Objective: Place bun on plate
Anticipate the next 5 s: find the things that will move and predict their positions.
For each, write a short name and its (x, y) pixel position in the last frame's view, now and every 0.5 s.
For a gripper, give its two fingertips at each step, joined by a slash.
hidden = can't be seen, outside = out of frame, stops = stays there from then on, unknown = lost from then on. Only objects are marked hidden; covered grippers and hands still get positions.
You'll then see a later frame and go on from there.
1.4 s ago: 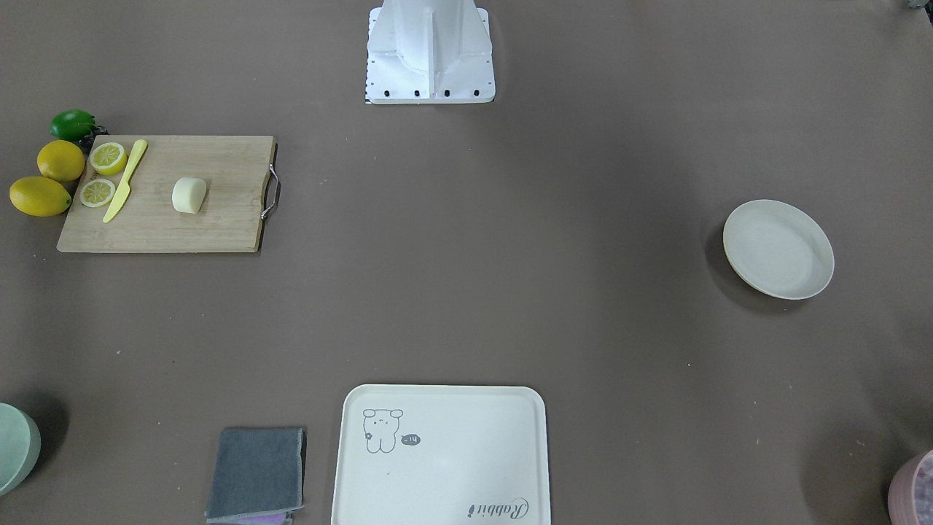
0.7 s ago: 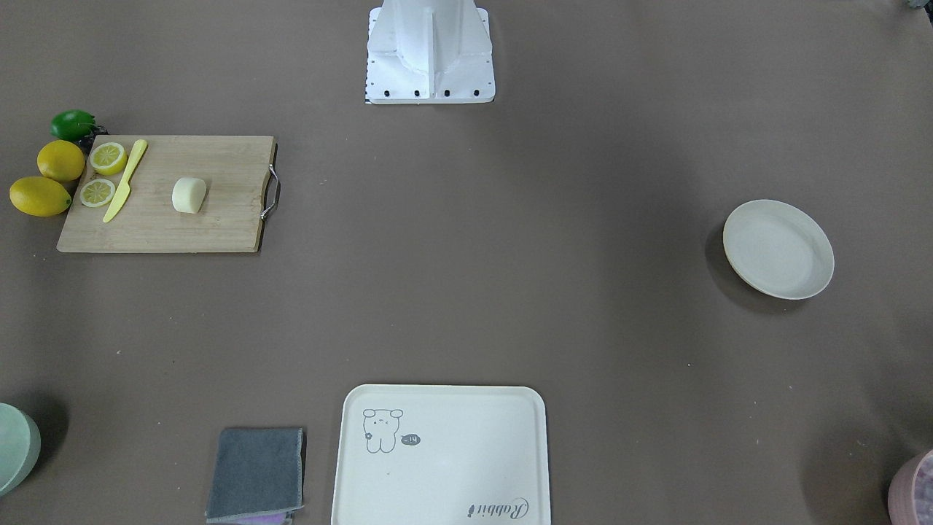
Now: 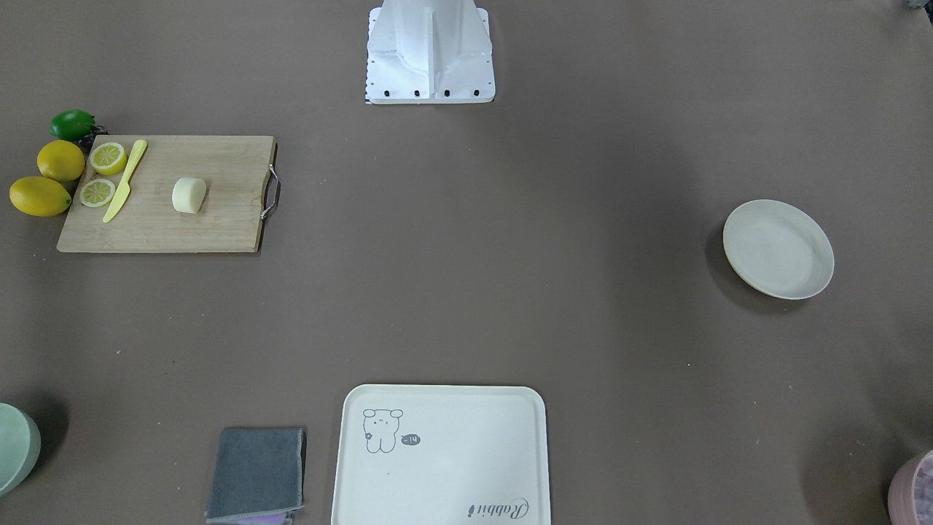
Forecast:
white round plate: (778, 249) (778, 249) (778, 249) (778, 249) (778, 249) (778, 249) (778, 249) (778, 249) (774, 249) (764, 250) (752, 262)
robot's left gripper: outside outside outside outside (929, 274)/(874, 257) (880, 272)/(832, 254) (861, 275)/(827, 261) (844, 275)/(816, 262) (830, 271)/(820, 267) (819, 269)/(817, 268) (818, 282)/(816, 281)
robot's right gripper: outside outside outside outside (14, 278)/outside (19, 280)/outside (18, 275)/outside (18, 277)/outside (20, 277)/outside (22, 269)/outside (29, 271)/outside

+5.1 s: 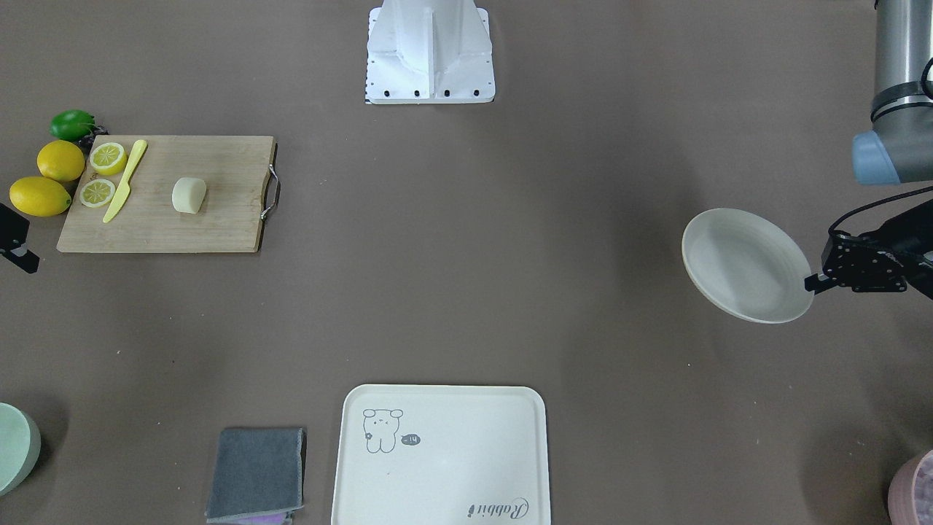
white round plate: (748, 265) (652, 253) (556, 241) (460, 228) (442, 226) (429, 225) stops
robot's left gripper: (806, 287)/(804, 286) (709, 278)/(708, 277) (592, 267)/(590, 266) (518, 239)/(516, 239) (489, 220)/(487, 219) (519, 240)/(481, 224) (613, 286)/(560, 265) (696, 321)/(636, 300) (713, 317)/(653, 297) (729, 316)/(667, 298) (736, 315)/(675, 298)
robot's right gripper: (36, 268)/outside (63, 268)/outside (82, 267)/(10, 291) (84, 267)/(13, 291) (85, 266)/(13, 290) (82, 265)/(10, 288) (92, 252)/(26, 273) (132, 213)/(74, 230) (192, 185)/(138, 192) (211, 183)/(157, 184) (210, 185)/(159, 184)

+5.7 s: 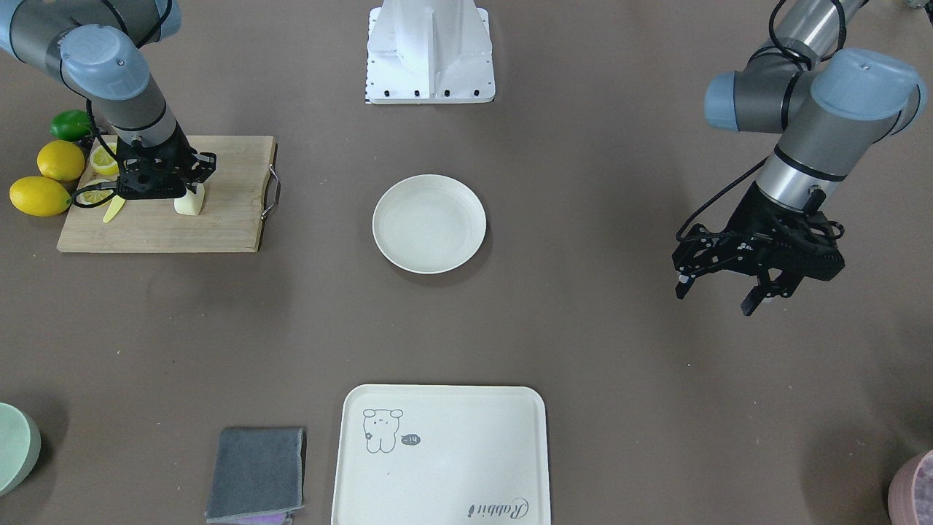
pale white bun: (189, 197) (239, 201) (289, 204) (336, 207) (374, 209) (404, 204) (427, 194) (434, 195) (439, 199) stops
robot's left gripper: (742, 311)/(681, 296) (738, 310)/(678, 294) (728, 307)/(669, 290) (709, 306)/(652, 287) (709, 303)/(651, 284) (710, 302)/(653, 284) (705, 299)/(649, 283) (707, 299)/(651, 284) (788, 326)/(727, 315) outside/(881, 328) outside
robot's right gripper: (198, 188)/(190, 189) (208, 193)/(202, 193) (273, 204)/(267, 206) (349, 196)/(344, 198) (395, 201)/(391, 203) (421, 194)/(414, 197) (439, 182)/(403, 199) (428, 194)/(379, 216) (309, 247)/(251, 270) (125, 290)/(56, 318) outside

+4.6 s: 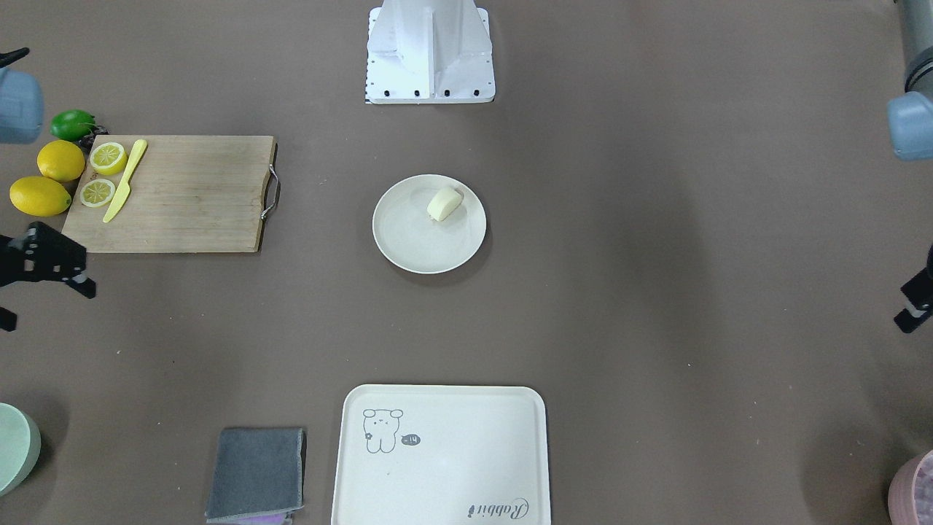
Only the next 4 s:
robot's left gripper: outside/(902, 327) outside outside outside outside outside stops
robot's right gripper: (96, 294)/(24, 323) outside outside outside outside outside outside outside outside

